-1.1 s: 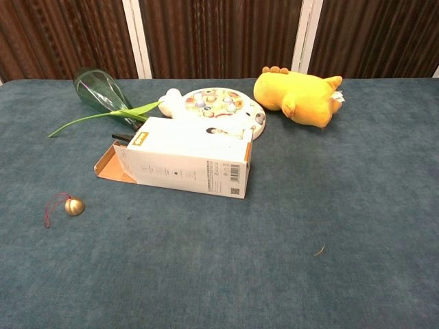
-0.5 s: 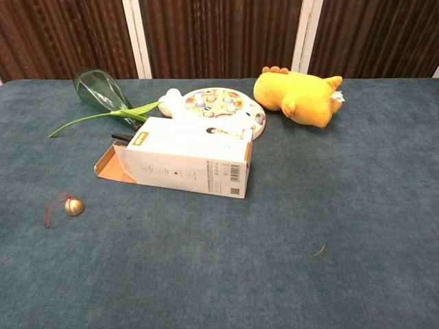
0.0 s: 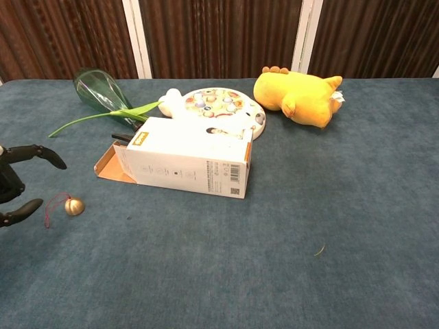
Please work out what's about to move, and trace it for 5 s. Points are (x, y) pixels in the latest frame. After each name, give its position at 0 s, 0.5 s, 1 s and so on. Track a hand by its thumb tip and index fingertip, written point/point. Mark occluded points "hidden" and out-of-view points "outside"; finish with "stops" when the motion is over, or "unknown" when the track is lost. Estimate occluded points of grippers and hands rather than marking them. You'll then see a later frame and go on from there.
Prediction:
small golden bell with red string: (74, 206) (74, 206) (74, 206) (75, 206) (75, 206) (75, 207) (76, 203) (77, 196) (78, 193) (72, 203) (71, 210)
robot hand: (42, 201)/(65, 168) (60, 204)/(72, 188) (64, 201)/(68, 194) (69, 201)/(70, 196) (70, 201)/(71, 197) (70, 202)/(72, 197) (71, 198)/(71, 194) (70, 193)/(69, 188) (71, 188)/(69, 184) (67, 197)/(66, 193) (60, 201)/(67, 187)

